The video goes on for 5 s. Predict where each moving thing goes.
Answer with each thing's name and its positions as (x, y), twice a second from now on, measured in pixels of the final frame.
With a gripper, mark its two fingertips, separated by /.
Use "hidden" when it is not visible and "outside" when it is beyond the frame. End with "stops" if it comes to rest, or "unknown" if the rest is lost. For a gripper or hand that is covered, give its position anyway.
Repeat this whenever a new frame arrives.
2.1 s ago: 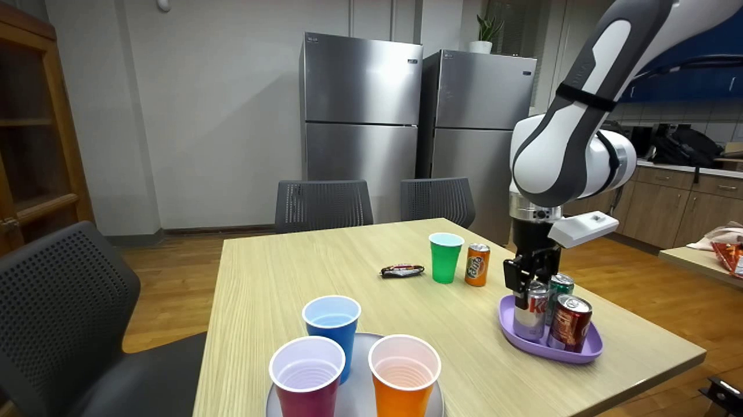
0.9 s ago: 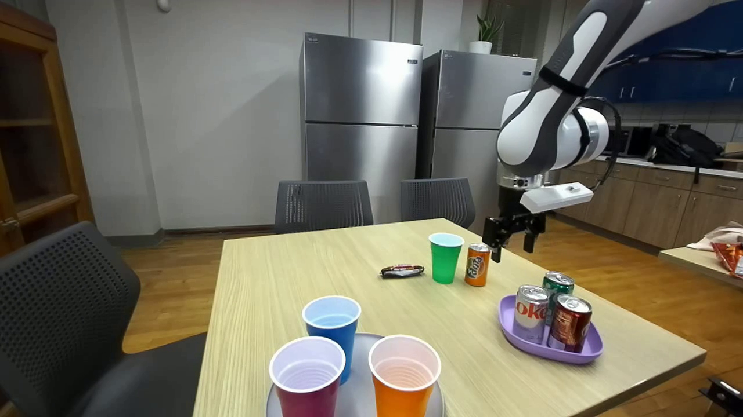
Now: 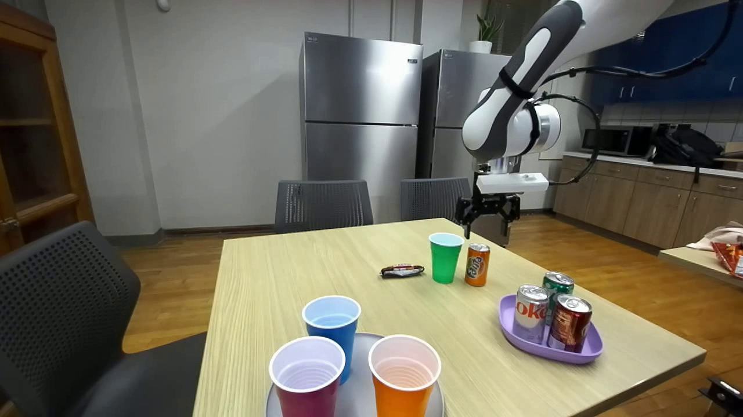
green plastic cup: (445, 258) (445, 258) (445, 258) (445, 258) (444, 259) (441, 259) (437, 257) (433, 261) (429, 266) (427, 274) (428, 286)
gripper: (502, 235)/(469, 239) (491, 237)/(456, 237) (484, 247)/(449, 244) (479, 257)/(448, 253) (465, 261)/(455, 260) (459, 257)/(457, 257) (452, 250)/(450, 250) (445, 245)/(443, 245) (440, 250)/(438, 250) (442, 265)/(441, 265) (443, 275)/(441, 275)

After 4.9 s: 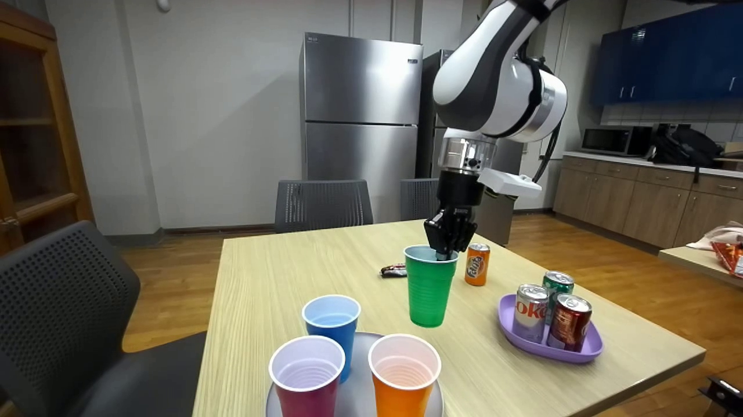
green plastic cup: (430, 284) (424, 294) (414, 301) (405, 310) (404, 323) (403, 330) (399, 334) stops
gripper: (443, 273)/(442, 274) (438, 280)/(437, 280) (425, 284)/(424, 284) (417, 294)/(416, 295) (420, 308)/(418, 309) (421, 314)/(419, 315) (417, 319)/(416, 320) (415, 324)/(413, 325) (420, 323)/(409, 328) (426, 302)/(395, 314) (438, 266)/(405, 278)

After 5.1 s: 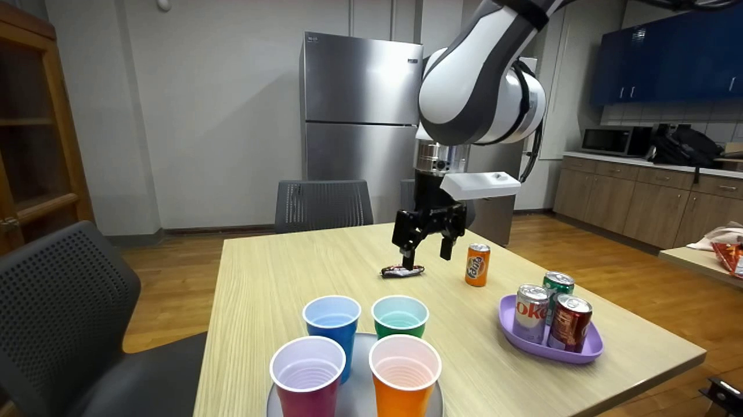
gripper: (442, 258)/(410, 269) (464, 239)/(433, 246) (482, 239)/(451, 247) (483, 241)/(452, 248) (484, 241)/(454, 248) (493, 237)/(463, 243) (502, 238)/(472, 243) (502, 245)/(472, 250) (501, 251)/(471, 256) (497, 254)/(468, 258) (494, 253)/(465, 257)

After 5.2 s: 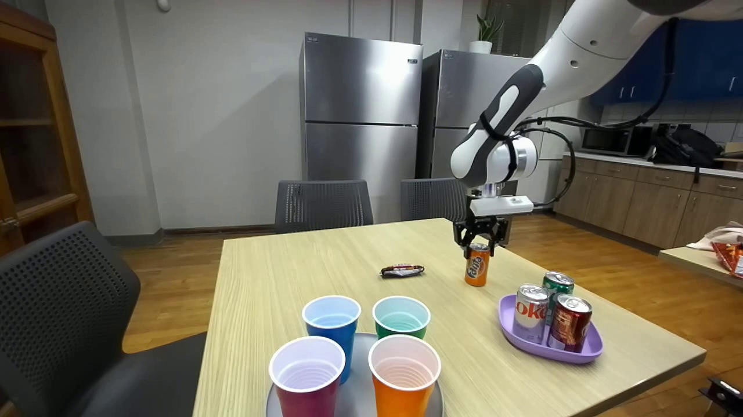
orange Fanta can: (477, 265) (477, 264) (477, 258) (481, 253) (493, 255) (505, 260) (513, 268) (517, 275) (521, 284) (524, 290) (524, 292)
gripper: (490, 255)/(468, 259) (489, 256)/(469, 259) (486, 248)/(468, 251) (489, 243)/(473, 247) (501, 244)/(487, 249) (512, 249)/(500, 255) (519, 255)/(511, 262) (522, 261)/(514, 269) (526, 268)/(519, 278) (528, 276)/(521, 286) (529, 276)/(519, 290)

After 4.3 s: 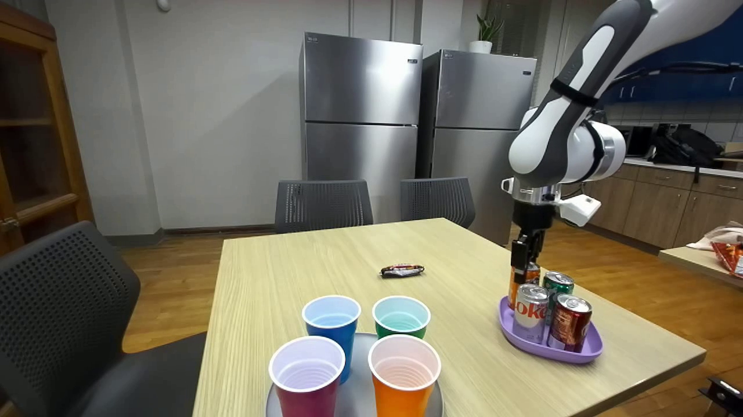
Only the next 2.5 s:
gripper: (528, 273)/(521, 283) (528, 279)/(521, 291) (528, 267)/(517, 283) (528, 252)/(513, 265) (532, 238)/(511, 248) (532, 224)/(509, 233)

